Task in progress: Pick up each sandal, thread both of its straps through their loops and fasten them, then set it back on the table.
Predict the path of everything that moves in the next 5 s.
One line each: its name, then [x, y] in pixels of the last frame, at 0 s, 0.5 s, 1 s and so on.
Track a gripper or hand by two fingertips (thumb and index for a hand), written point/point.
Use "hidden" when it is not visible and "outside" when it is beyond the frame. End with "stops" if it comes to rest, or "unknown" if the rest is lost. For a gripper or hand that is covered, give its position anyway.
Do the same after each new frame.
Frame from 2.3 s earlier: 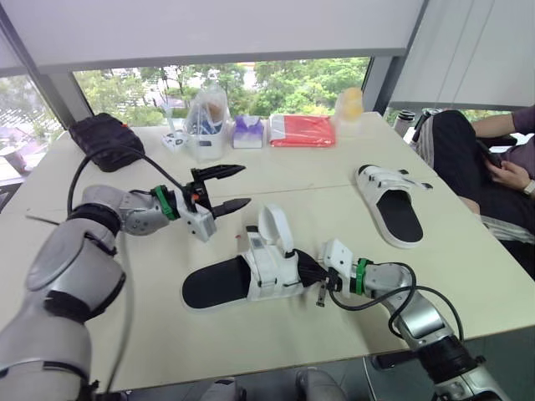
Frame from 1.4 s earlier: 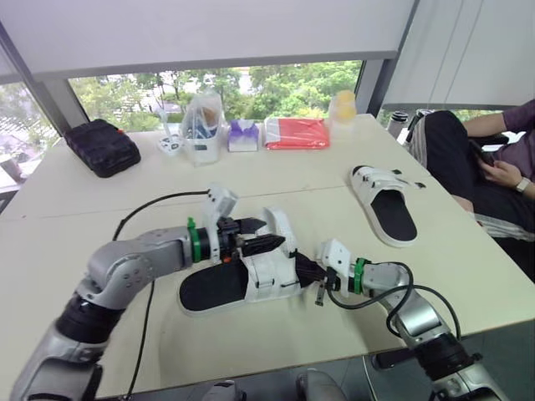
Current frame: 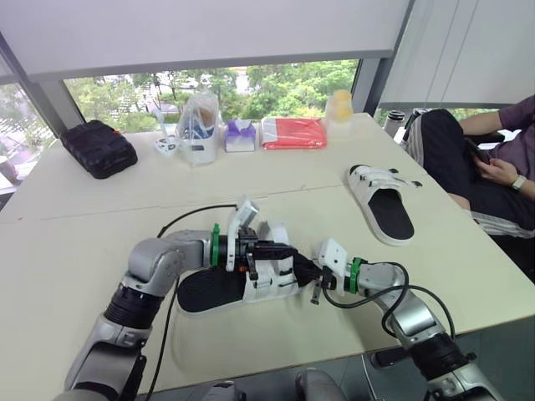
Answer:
left gripper: [292, 247]/[298, 251] [295, 255]/[300, 258] [291, 259]/[295, 262] [287, 262]/[291, 264] [286, 264]/[290, 267] [292, 265]/[296, 267] [293, 267]/[297, 270] [290, 270]/[294, 273] [286, 273]/[290, 277] [290, 243]/[295, 247] [288, 254]/[293, 258]

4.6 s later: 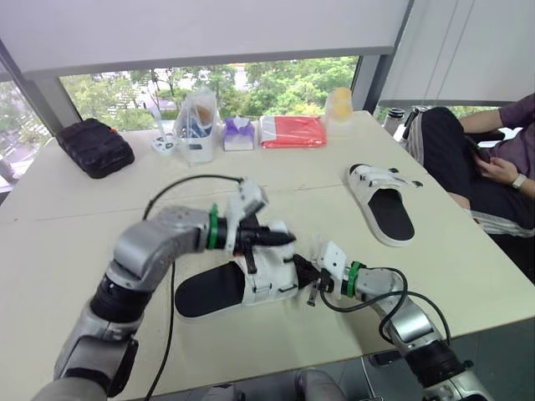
left gripper: [292, 236]/[297, 239] [288, 259]/[293, 262] [289, 264]/[293, 267] [290, 268]/[294, 272] [292, 277]/[297, 280] [266, 270]/[272, 285] [254, 258]/[260, 278] [261, 249]/[269, 266] [268, 241]/[278, 254] [283, 248]/[290, 255] [296, 257]/[302, 261]
person's left hand: [491, 159]/[475, 156] [491, 159]/[474, 156] [490, 158]/[474, 156] [489, 158]/[473, 155] [489, 157]/[473, 155] [495, 157]/[479, 156] [500, 157]/[483, 157] [501, 158]/[484, 157] [502, 159]/[486, 158] [503, 159]/[488, 159] [505, 161]/[490, 160]

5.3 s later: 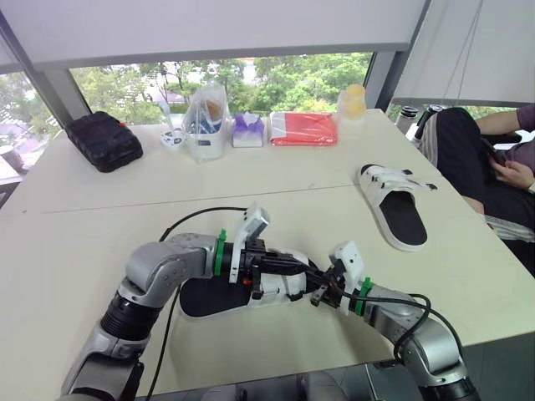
left gripper: [303, 265]/[309, 268] [297, 264]/[306, 275] [290, 262]/[304, 282] [294, 266]/[304, 281] [292, 275]/[302, 285] [291, 273]/[302, 283] [294, 270]/[305, 280] [292, 276]/[305, 287] [277, 265]/[288, 279] [259, 250]/[267, 266] [256, 249]/[264, 262]

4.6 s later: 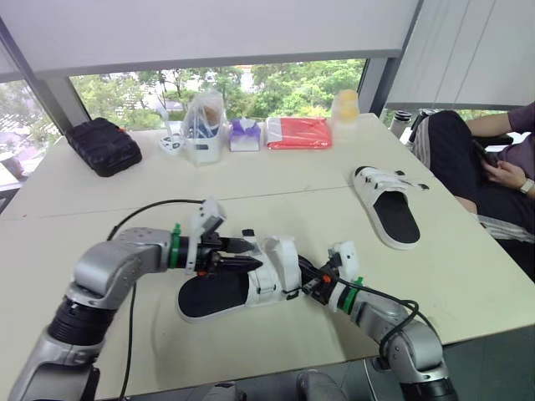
white sandal with black insole: [250, 281] [253, 273] [256, 266] [254, 264] stops
left gripper: [255, 246]/[263, 264] [257, 249]/[264, 262] [258, 252]/[264, 260] [227, 255]/[236, 275] [257, 287]/[262, 317] [269, 286]/[276, 315] [283, 283]/[290, 310] [287, 284]/[292, 296] [273, 314]/[276, 318] [279, 312]/[282, 315] [294, 280]/[299, 285]
person's left hand: [498, 162]/[482, 161] [502, 163]/[486, 162] [505, 163]/[489, 163] [504, 162]/[487, 160] [502, 161]/[486, 160] [505, 162]/[490, 163] [508, 163]/[493, 165] [506, 161]/[494, 165] [505, 162]/[491, 164] stops

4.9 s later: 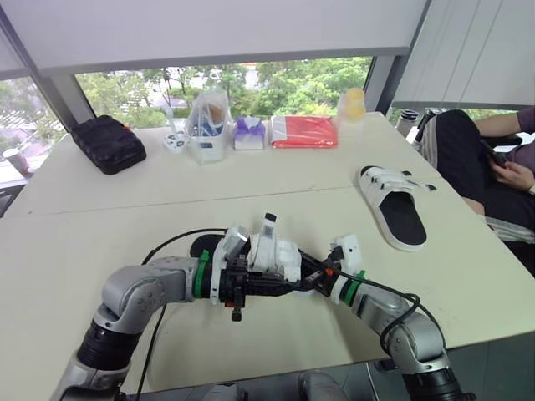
left gripper: [297, 282]/[301, 286] [282, 272]/[289, 282] [275, 261]/[283, 274] [280, 250]/[286, 260] [285, 239]/[289, 246] [290, 230]/[292, 236] [292, 224]/[295, 229] [275, 211]/[279, 217] [243, 192]/[252, 201] [245, 221]/[254, 233] [247, 250]/[256, 265]
right gripper: [292, 257]/[290, 266] [291, 257]/[289, 266] [290, 257]/[288, 266] [290, 257]/[288, 266] [290, 257]/[288, 266] [290, 257]/[289, 266] [291, 257]/[289, 266] [293, 257]/[291, 265] [296, 257]/[294, 265] [313, 255]/[314, 261] [331, 252]/[334, 256]

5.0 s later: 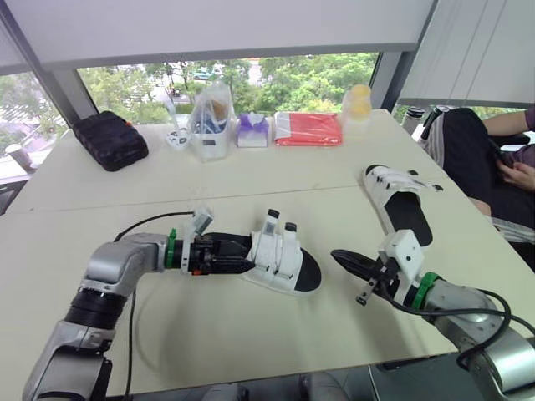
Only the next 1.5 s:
white sandal with black insole: [257, 261] [268, 255] [266, 206] [247, 186]
left gripper: [247, 250]/[256, 265] [273, 249]/[282, 255] [279, 198]/[287, 195] [259, 160]/[264, 155]
right gripper: [331, 252]/[334, 256] [334, 250]/[336, 254] [331, 241]/[333, 245] [325, 233]/[328, 237]

